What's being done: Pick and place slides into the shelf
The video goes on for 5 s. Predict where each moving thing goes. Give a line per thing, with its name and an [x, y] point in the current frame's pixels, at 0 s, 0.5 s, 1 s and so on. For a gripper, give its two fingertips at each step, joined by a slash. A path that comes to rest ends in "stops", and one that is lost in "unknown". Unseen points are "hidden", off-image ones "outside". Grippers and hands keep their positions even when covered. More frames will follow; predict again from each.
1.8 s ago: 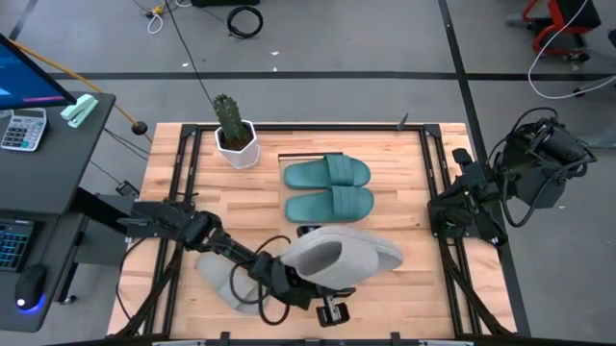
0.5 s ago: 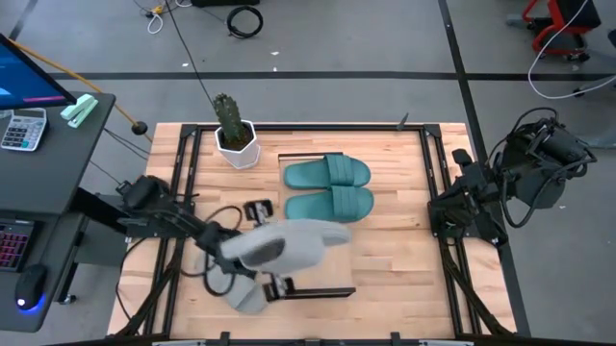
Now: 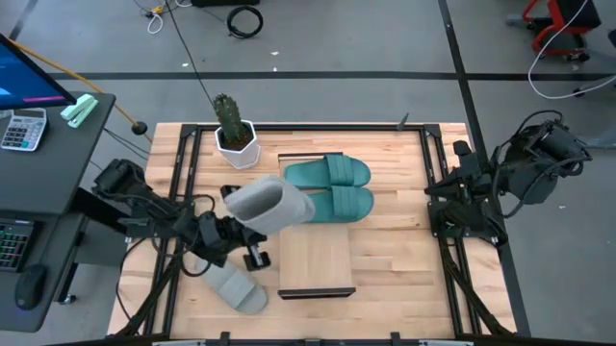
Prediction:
gray slide sandal: [270, 204] [275, 202] [287, 207] [307, 220] [307, 227] [310, 225] [312, 222] [312, 224] [318, 211] [336, 201] [337, 226]
robot's left gripper: [271, 203]/[274, 210] [275, 204]/[277, 210] [284, 215]/[286, 220] [301, 229]/[304, 234] [304, 233]/[307, 239] [307, 228]/[309, 234] [310, 227]/[312, 234] [310, 229]/[312, 235] [309, 227]/[312, 245] [292, 244]/[294, 268] [262, 250]/[266, 272]
robot's right gripper: [424, 193]/[424, 193] [419, 184]/[419, 183] [419, 184]/[419, 183] [417, 187]/[417, 186] [381, 216]/[381, 215] [356, 245]/[348, 228] [340, 237]/[332, 217] [330, 241]/[325, 230] [332, 227]/[329, 221] [350, 208]/[348, 203] [361, 231]/[358, 227]

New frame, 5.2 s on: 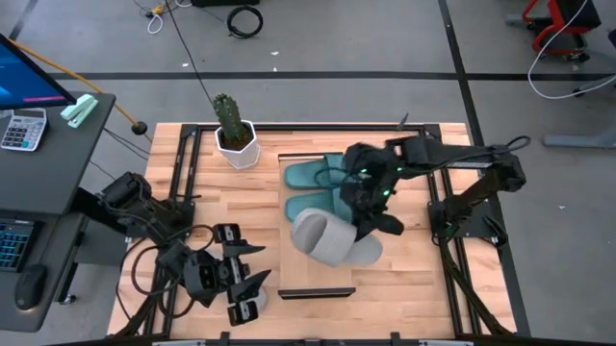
gray slide sandal: [336, 239] [319, 254] [308, 255] [301, 255] [306, 266] [296, 264] [296, 263] [299, 268] stops
robot's left gripper: [262, 248]/[267, 270] [239, 223]/[245, 242] [225, 212]/[232, 230] [213, 204]/[220, 222] [213, 204]/[219, 220] [183, 197]/[187, 212] [161, 200]/[165, 215] stops
robot's right gripper: [354, 241]/[351, 237] [338, 255]/[336, 252] [312, 252]/[309, 249] [317, 250]/[316, 246] [327, 267]/[324, 262] [316, 263]/[315, 258] [315, 263]/[315, 258] [318, 270]/[317, 266] stops

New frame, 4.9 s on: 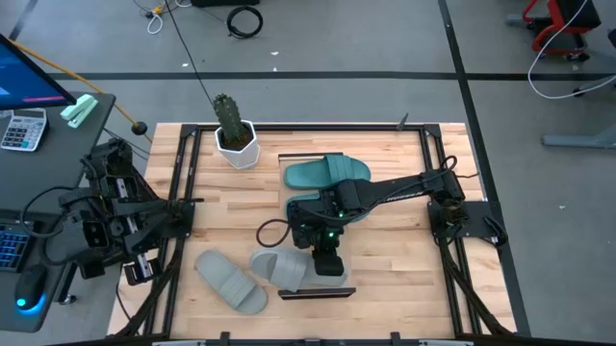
robot's right gripper: [317, 269]/[316, 264] [319, 274]/[318, 269] [320, 275]/[319, 270] [321, 279]/[319, 271] [318, 275]/[316, 263] [316, 271]/[314, 259] [318, 268]/[315, 255] [316, 265]/[313, 250] [311, 250]/[309, 238] [302, 240]/[302, 236] [293, 239]/[293, 238]

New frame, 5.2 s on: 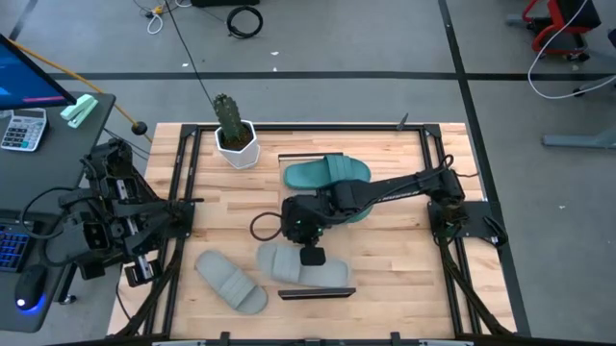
robot's left gripper: [164, 202]/[168, 216] [164, 204]/[168, 218] [168, 206]/[171, 220] [173, 205]/[176, 219] [178, 207]/[179, 220] [212, 224]/[210, 233] [257, 231]/[256, 236] [248, 260]/[247, 262] [230, 257]/[230, 258] [223, 261]/[223, 262] [222, 262]/[221, 263]
robot's right gripper: [294, 243]/[294, 242] [291, 252]/[291, 252] [288, 246]/[287, 242] [297, 230]/[297, 225] [320, 219]/[319, 213] [321, 211]/[321, 206] [344, 207]/[343, 200] [353, 218]/[352, 212] [347, 253]/[347, 250] [338, 253]/[338, 252] [333, 255]/[333, 253]

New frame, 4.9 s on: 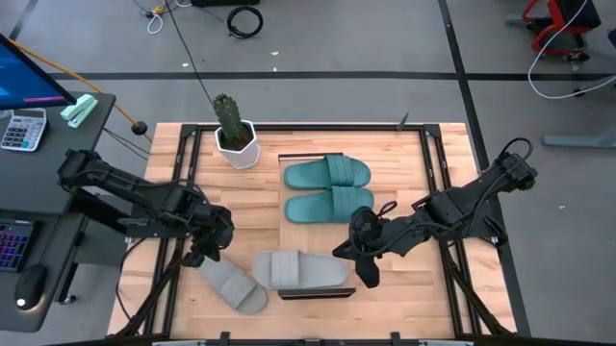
gray slide sandal: [231, 282] [231, 282] [231, 282] [231, 282] [233, 283] [233, 283] [230, 281] [217, 274] [203, 264] [213, 250] [231, 242]
robot's left gripper: [219, 261]/[218, 262] [230, 267]/[229, 268] [233, 267]/[231, 272] [232, 270]/[230, 278] [239, 279]/[238, 288] [242, 284]/[241, 288] [238, 286]/[238, 287] [222, 277]/[222, 277] [212, 266]/[212, 267] [220, 251]/[220, 252] [230, 243]/[229, 244]

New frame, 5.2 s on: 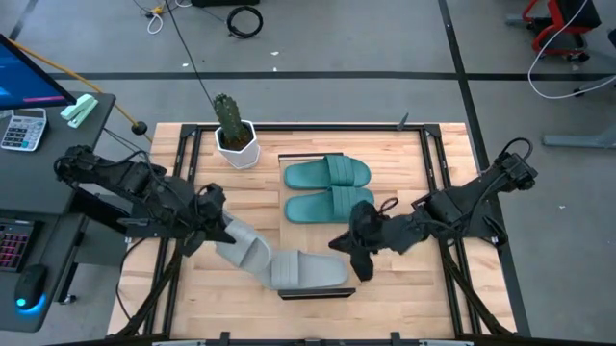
gray slide sandal: [237, 240] [240, 235] [243, 230] [251, 232] [264, 236] [272, 239] [270, 240] [266, 240] stops
robot's left gripper: [236, 241]/[236, 242] [232, 238]/[231, 239] [236, 251]/[235, 252] [241, 253]/[239, 254] [259, 254]/[258, 255] [260, 258]/[259, 258] [262, 259]/[261, 260] [259, 261]/[258, 262] [256, 265]/[255, 266] [257, 264]/[255, 265] [261, 260]/[255, 265]
robot's right gripper: [329, 246]/[329, 245] [321, 227]/[321, 226] [305, 193]/[306, 193] [299, 172]/[301, 172] [292, 176]/[294, 176] [282, 198]/[285, 198] [272, 195]/[275, 195] [260, 204]/[264, 201] [260, 206]/[264, 203] [261, 205]/[263, 204] [262, 200]/[263, 199]

